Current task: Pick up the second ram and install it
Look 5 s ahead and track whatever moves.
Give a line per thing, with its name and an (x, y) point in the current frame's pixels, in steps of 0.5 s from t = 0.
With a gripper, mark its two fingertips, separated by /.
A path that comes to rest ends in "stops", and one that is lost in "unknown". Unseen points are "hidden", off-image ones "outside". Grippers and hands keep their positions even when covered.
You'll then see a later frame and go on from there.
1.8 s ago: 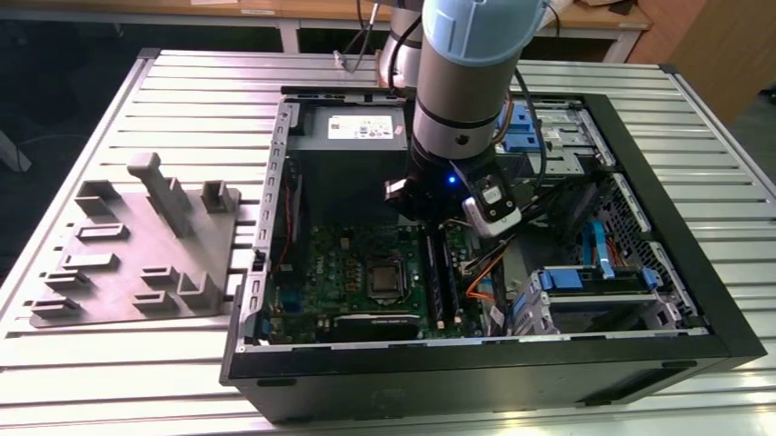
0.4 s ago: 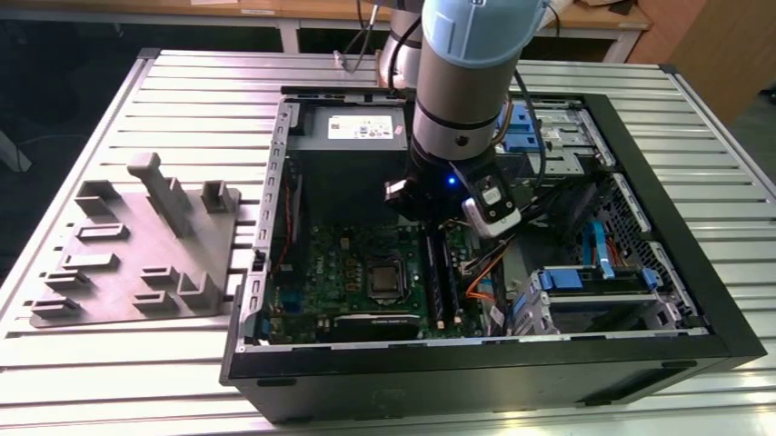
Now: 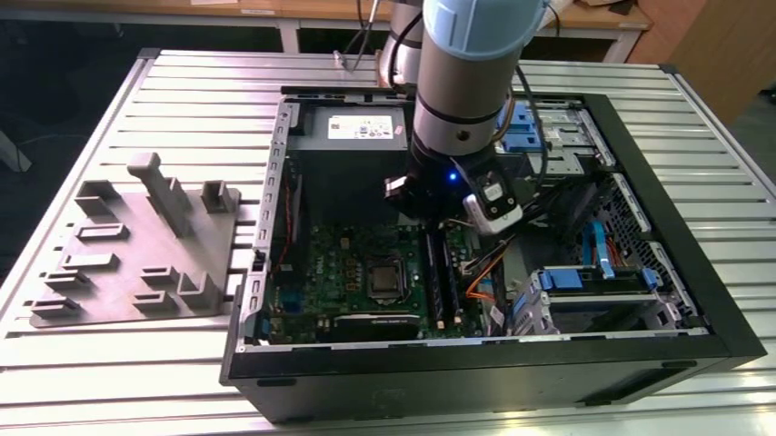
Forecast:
gripper: (431, 228)/(431, 228) (432, 225)/(431, 225) (432, 223)/(432, 223) (432, 223)/(432, 223) (433, 228)/(433, 228) (434, 234)/(434, 234) (435, 241)/(435, 241) (436, 246)/(435, 246) (436, 250)/(436, 250) (437, 254)/(437, 254) (437, 259)/(437, 259)

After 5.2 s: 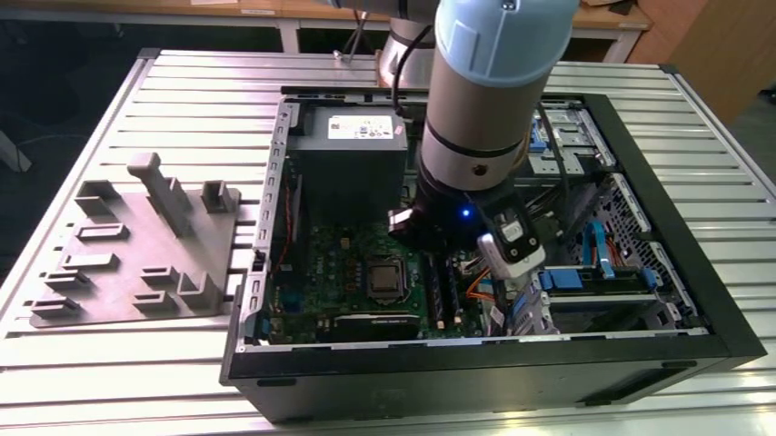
gripper: (438, 262)/(438, 262) (438, 267)/(438, 267) (439, 269)/(439, 269) (439, 270)/(439, 270) (439, 273)/(439, 273) (439, 275)/(439, 275) (440, 277)/(439, 277) stops

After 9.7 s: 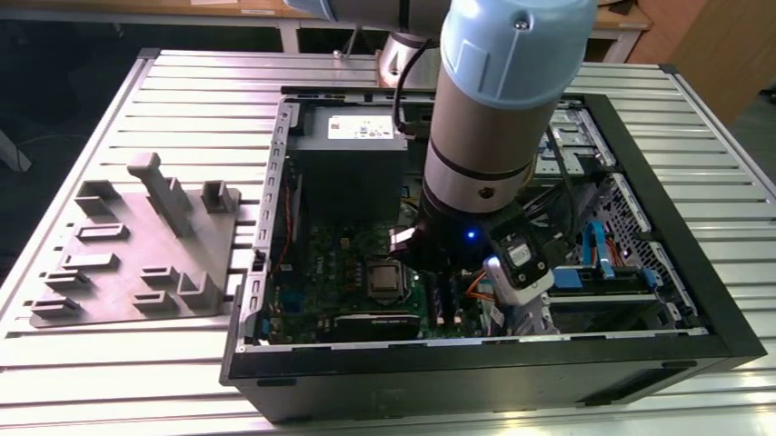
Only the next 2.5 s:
gripper: (440, 280)/(440, 280) (440, 276)/(440, 276) (438, 264)/(438, 264) (437, 256)/(437, 256) stops

